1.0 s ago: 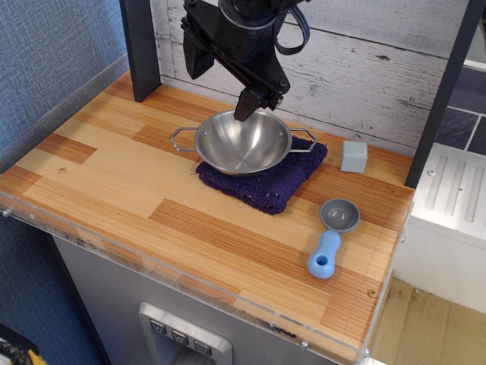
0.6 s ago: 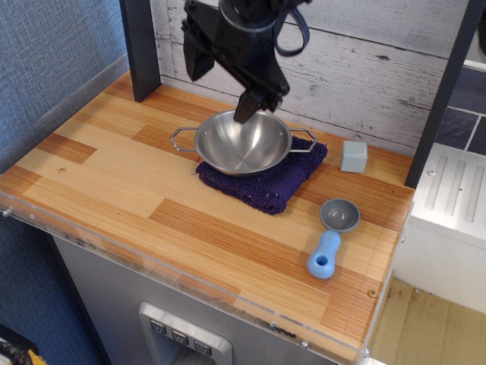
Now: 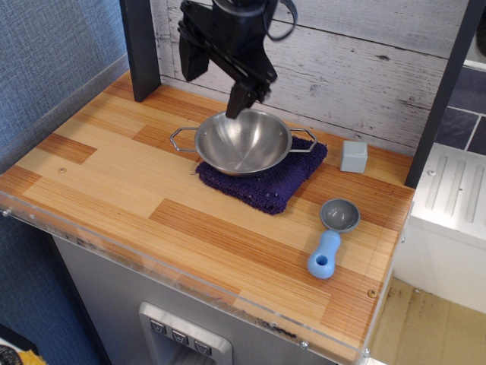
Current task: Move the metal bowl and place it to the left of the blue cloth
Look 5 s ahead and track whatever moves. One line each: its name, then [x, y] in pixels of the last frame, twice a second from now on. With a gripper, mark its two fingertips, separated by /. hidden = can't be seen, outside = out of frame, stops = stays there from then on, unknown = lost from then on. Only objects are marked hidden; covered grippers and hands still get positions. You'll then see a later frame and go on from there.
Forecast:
metal bowl with two handles: [244, 142] [244, 142] [244, 142] [244, 142] [249, 144] [256, 146] [258, 144] [251, 134] [207, 123] [153, 123] [122, 124]
black robot gripper: [188, 79]/[231, 117] [190, 88]/[226, 113] [191, 101]/[224, 117] [205, 118]/[234, 128] [215, 128]/[238, 135] [223, 135]/[237, 139] [225, 133]/[234, 137] [214, 123]/[223, 127] [164, 113]/[175, 116] [112, 117]/[123, 119] [82, 122]/[93, 124]

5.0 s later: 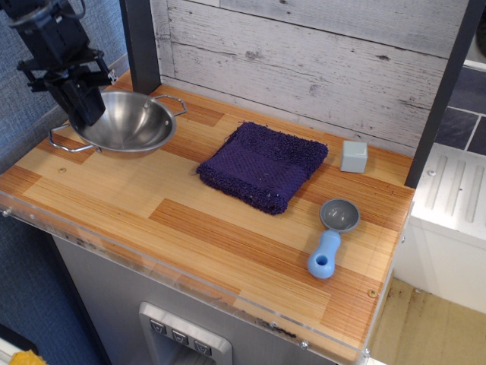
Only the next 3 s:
metal bowl with two handles: [122, 124] [124, 134] [131, 137] [138, 139] [141, 141] stops
black robot gripper: [82, 122]/[93, 124] [86, 134]/[96, 135] [93, 140]/[104, 139] [97, 140]/[128, 140] [94, 129]/[138, 129] [80, 98]/[125, 102] [66, 68]/[112, 75]

